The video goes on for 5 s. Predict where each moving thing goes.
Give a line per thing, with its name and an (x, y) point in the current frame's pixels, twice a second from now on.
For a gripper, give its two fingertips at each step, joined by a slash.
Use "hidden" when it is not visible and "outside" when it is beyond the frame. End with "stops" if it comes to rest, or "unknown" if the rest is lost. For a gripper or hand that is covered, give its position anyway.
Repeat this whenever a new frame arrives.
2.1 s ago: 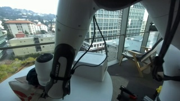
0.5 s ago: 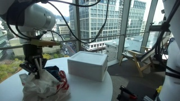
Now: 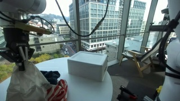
white and red plastic bag: (35, 88) (35, 94) stops
dark blue cloth: (46, 80) (45, 87) (43, 88) (42, 88) (42, 88) (42, 88) (40, 88) (40, 89) (40, 89) (40, 89) (38, 89)
gripper: (24, 70)/(24, 70) (27, 90)/(26, 91) (42, 83)/(31, 89) (60, 65)/(50, 73) (73, 69)/(69, 79) (74, 73)/(69, 84) (66, 73)/(58, 83) (68, 77)/(59, 87) (71, 75)/(62, 85) (73, 79)/(65, 90) (68, 83)/(59, 94)

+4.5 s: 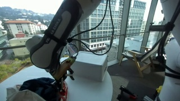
white and red plastic bag: (36, 95) (36, 95) (35, 95) (35, 96) (34, 97) (34, 97) (39, 94) (44, 91) (48, 90) (51, 91) (53, 92)
dark blue cloth: (40, 89) (37, 89) (35, 89) (34, 90) (33, 90) (32, 91) (34, 89) (35, 88) (38, 87) (41, 87) (44, 86)
gripper: (73, 80)/(65, 91) (68, 83)/(59, 93) (66, 86)/(55, 95) (61, 89)/(51, 100) (61, 85)/(53, 98) (63, 87)/(59, 94) (64, 89)/(64, 89) (64, 80)/(64, 80) (62, 69)/(62, 69) (71, 74)/(71, 74) (75, 73)/(74, 76)

